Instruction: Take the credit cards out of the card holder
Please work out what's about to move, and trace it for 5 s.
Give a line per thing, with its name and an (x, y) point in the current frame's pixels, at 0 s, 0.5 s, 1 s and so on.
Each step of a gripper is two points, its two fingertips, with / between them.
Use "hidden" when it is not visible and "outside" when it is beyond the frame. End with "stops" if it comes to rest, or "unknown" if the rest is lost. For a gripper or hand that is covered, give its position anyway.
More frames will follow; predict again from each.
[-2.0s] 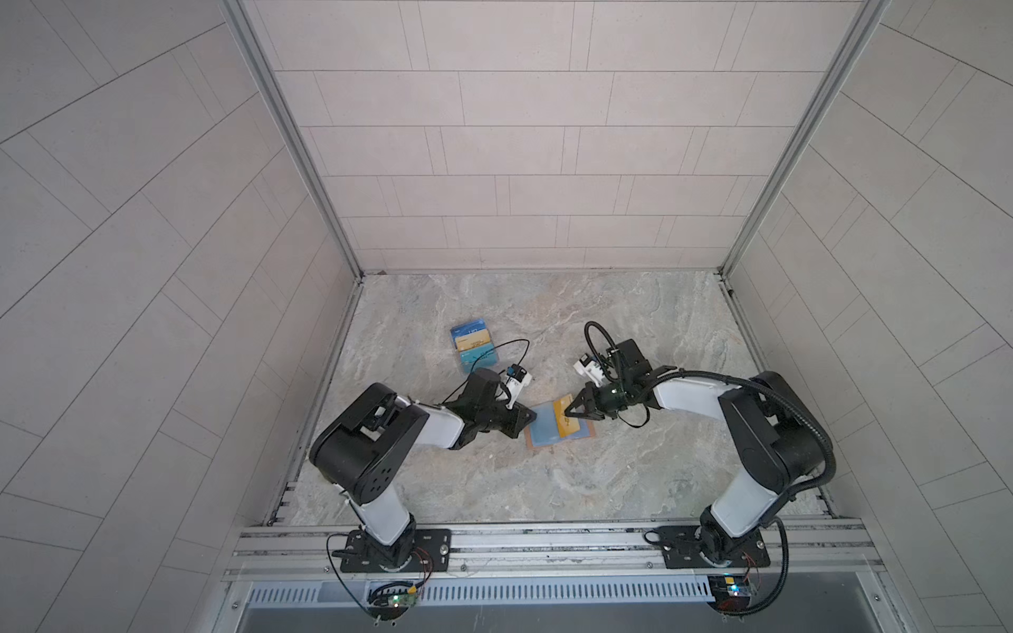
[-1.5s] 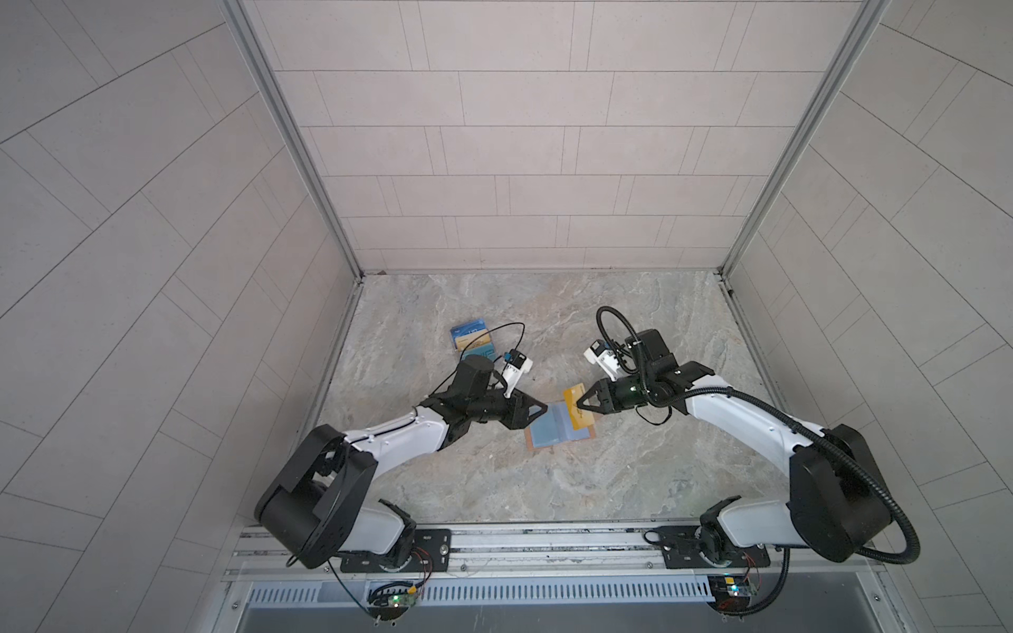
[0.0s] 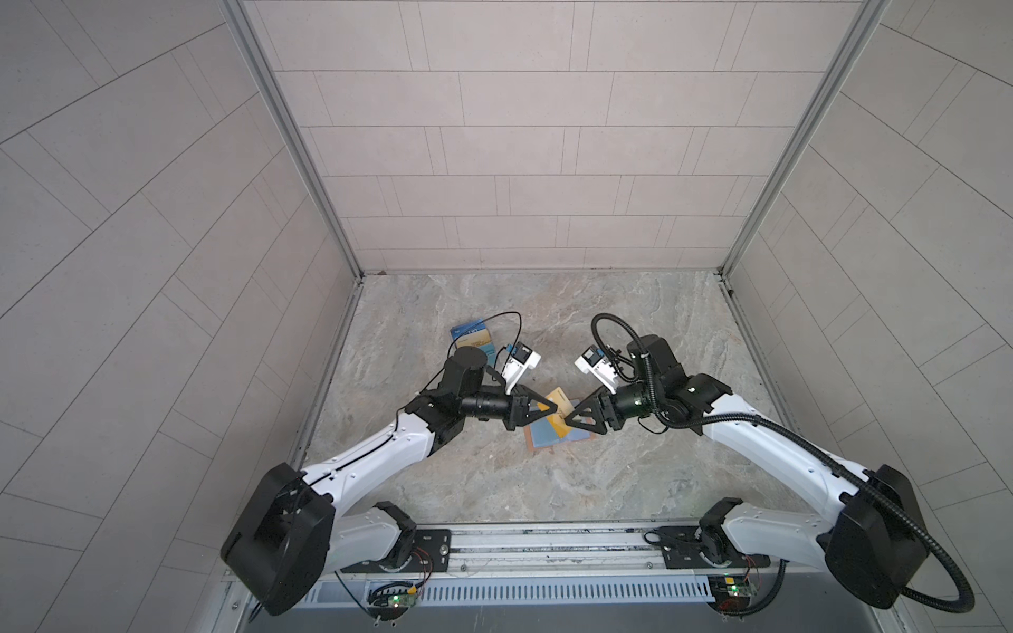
yellow credit card: (556, 413) (562, 369) (558, 358) (556, 369) (550, 399) (546, 418) (538, 421) (520, 395) (486, 355) (476, 343) (475, 341)
left gripper: (557, 407)/(556, 410) (557, 366)/(556, 370) (553, 356)/(552, 361) (542, 351)/(549, 362) (538, 377)/(546, 392) (544, 408)/(545, 417) (543, 413)/(541, 417) (524, 388)/(522, 392) (495, 351)/(491, 357) (483, 340)/(478, 345) (480, 336)/(475, 341)
right gripper: (565, 416)/(567, 424) (562, 392)/(560, 399) (566, 371)/(566, 376) (567, 377)/(567, 381) (563, 401)/(564, 406) (560, 417)/(561, 422) (559, 418)/(558, 426) (568, 400)/(559, 418) (578, 398)/(569, 411) stops

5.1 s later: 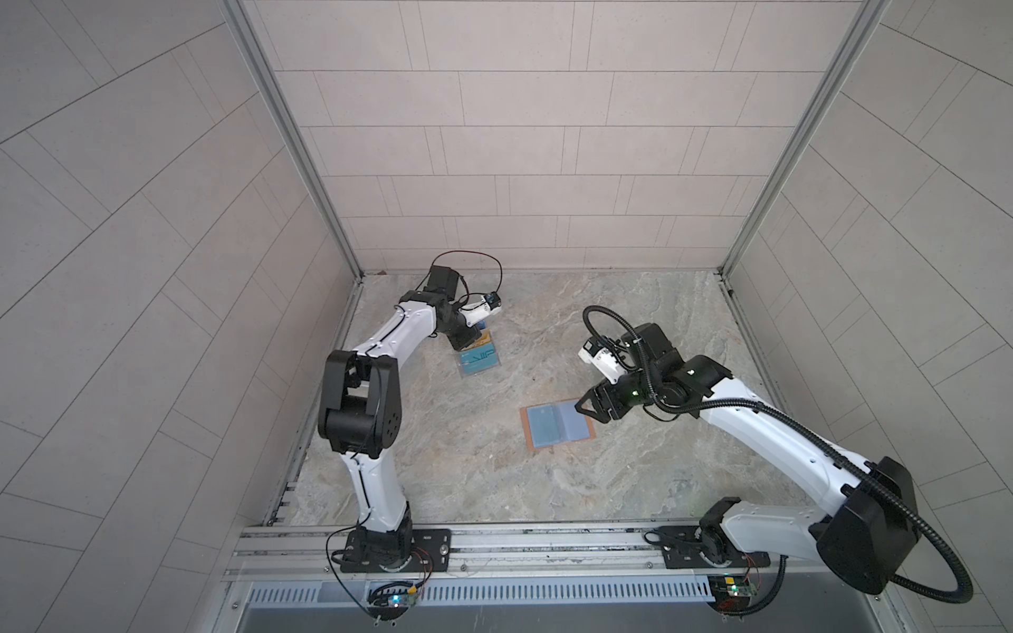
left gripper: (480, 335)/(475, 340) (480, 335)/(475, 340) (480, 333)/(474, 340) (482, 330)/(470, 343) (491, 354)/(481, 373) (514, 409)/(506, 419) (527, 413)/(523, 418) stops
right gripper: (584, 394)/(576, 410) (584, 394)/(576, 410) (584, 394)/(576, 408) (581, 394)/(574, 407) (563, 398)/(560, 413) (539, 411)/(543, 428) (532, 416)/(538, 438) (531, 418)/(537, 438) (530, 419)/(537, 438) (537, 418)/(543, 438) (551, 418)/(559, 438)

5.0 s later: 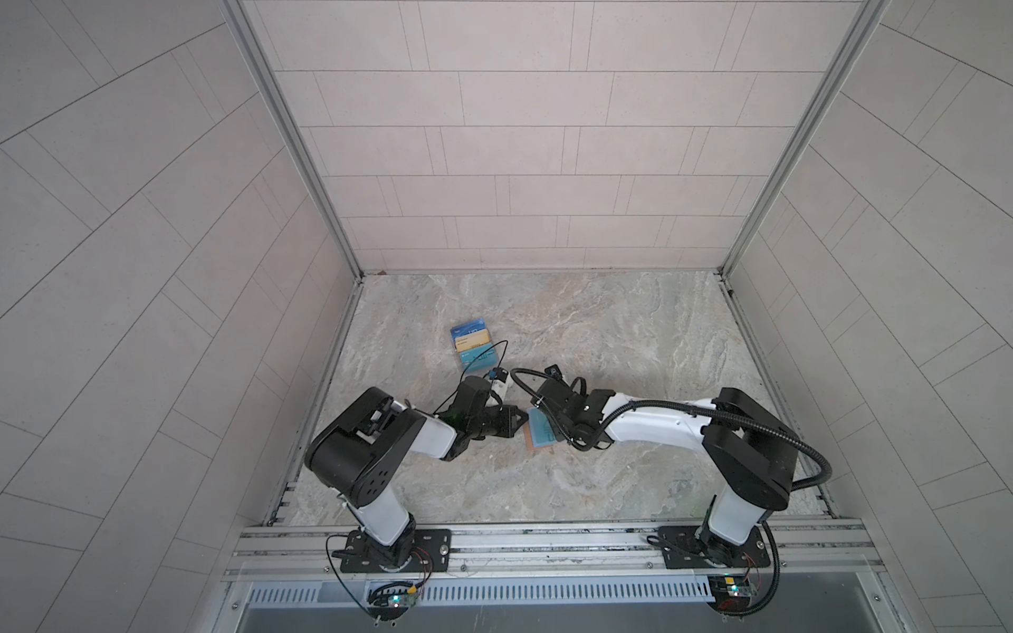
right gripper: (551, 418)/(559, 438) (581, 416)/(587, 432) (548, 413)/(556, 435) (532, 420)/(540, 442) (531, 423)/(540, 442) (538, 423)/(547, 440) (547, 422)/(556, 439) (563, 421)/(570, 437) (578, 419)/(584, 435) (570, 407)/(576, 427) (552, 423)/(554, 430)

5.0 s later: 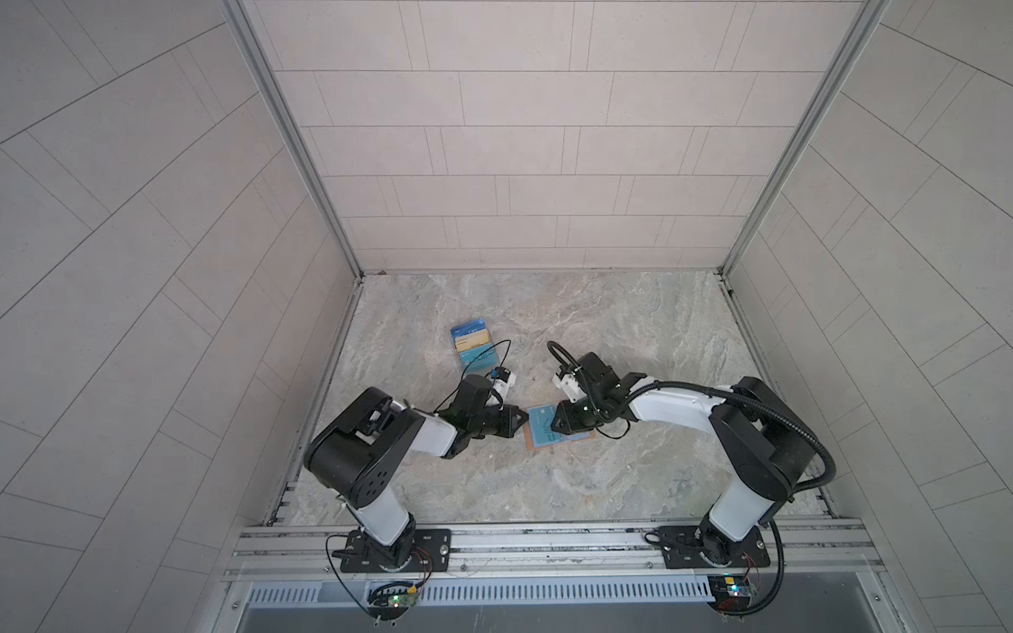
teal credit card: (543, 426) (543, 426) (542, 426) (541, 427) (541, 429) (541, 429) (543, 427) (546, 425) (550, 421) (552, 421) (564, 416)
right gripper: (552, 423)/(554, 430) (548, 423)/(550, 427) (543, 421)/(544, 426) (535, 423)/(537, 427) (535, 423)/(537, 427) (535, 423)/(537, 427) (536, 421)/(538, 426) (541, 417)/(542, 420) (550, 413)/(551, 417) (554, 410)/(556, 415) (565, 406)/(567, 411)

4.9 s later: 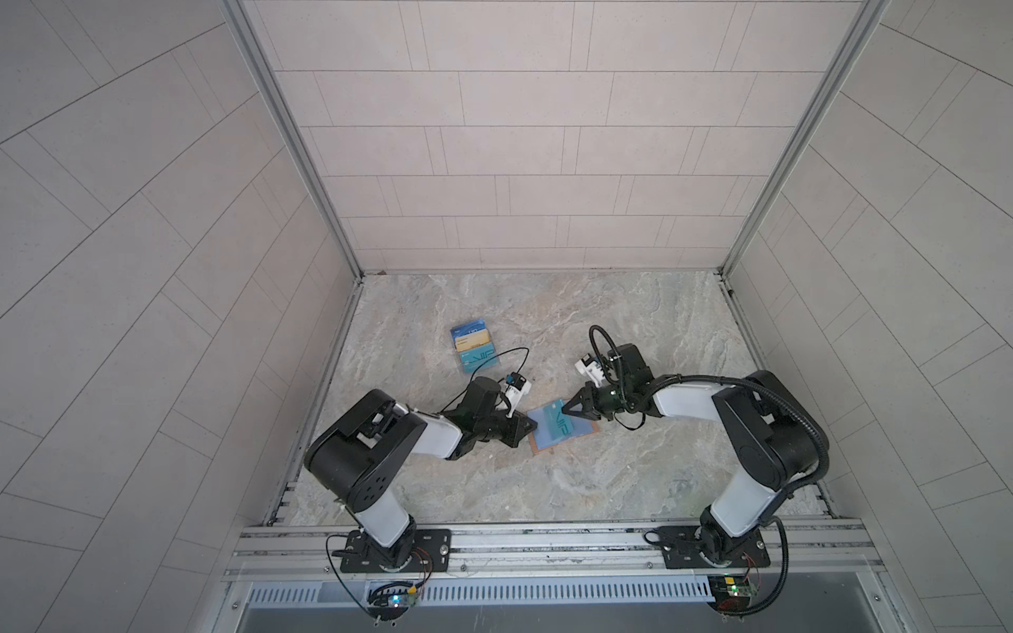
teal credit card: (560, 418) (581, 407) (576, 413) (568, 421) (568, 419) (556, 378) (552, 358) (552, 358) (551, 381) (547, 407) (544, 418)
left gripper: (538, 423)/(535, 427) (541, 426)/(538, 430) (556, 410)/(557, 418) (560, 413)/(560, 419) (562, 415)/(562, 419) (549, 377)/(549, 381) (548, 358)/(548, 362) (549, 361)/(549, 366) (538, 369)/(545, 379) (536, 397)/(541, 408) (541, 415)/(540, 422)
right gripper: (560, 408)/(562, 413) (586, 396)/(587, 400) (581, 400)/(581, 405) (570, 408)/(571, 413) (568, 408)/(570, 413) (570, 392)/(570, 399) (562, 370)/(564, 375) (562, 369)/(562, 374) (562, 390)/(563, 394) (560, 412)/(562, 417) (558, 420)/(559, 424)

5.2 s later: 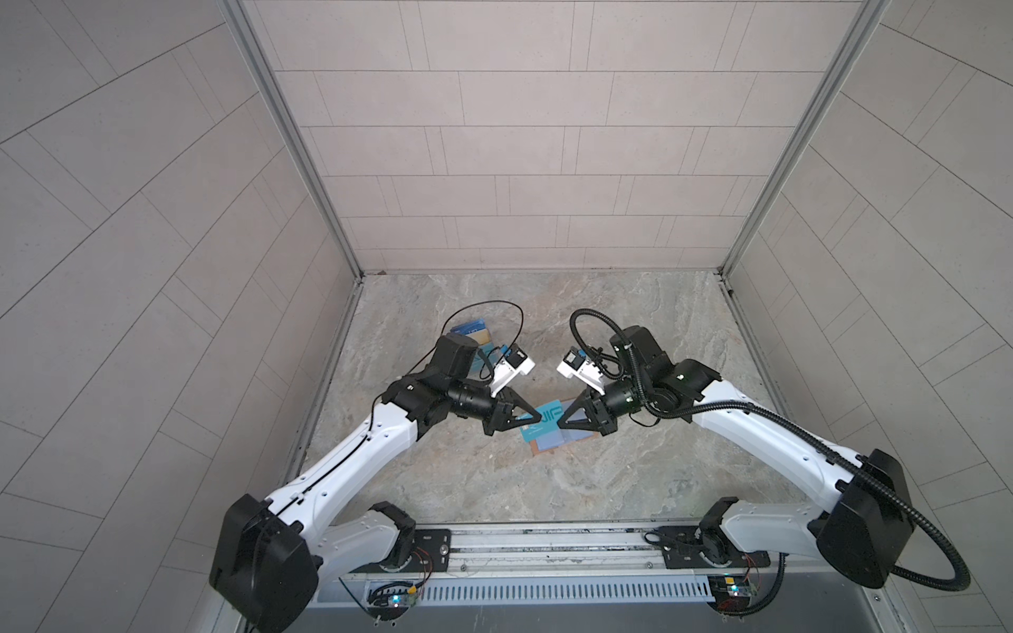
teal credit card: (543, 421) (506, 375) (497, 368) (487, 361) (479, 356) stops
left gripper: (541, 416)/(540, 421) (510, 369)/(506, 373) (501, 361)/(497, 366) (493, 354)/(488, 359) (486, 347)/(481, 353) (484, 344)/(478, 352) (482, 340)/(474, 352) (475, 338)/(465, 357) (462, 348)/(457, 374) (452, 357)/(452, 385) (445, 350)/(448, 378)
right gripper: (557, 421)/(559, 426) (576, 394)/(567, 407) (585, 394)/(576, 406) (594, 394)/(586, 404) (602, 394)/(594, 403) (604, 391)/(597, 401) (607, 389)/(600, 398) (623, 373)/(619, 390) (655, 360)/(654, 387) (663, 364)/(661, 388) (651, 354)/(649, 378)

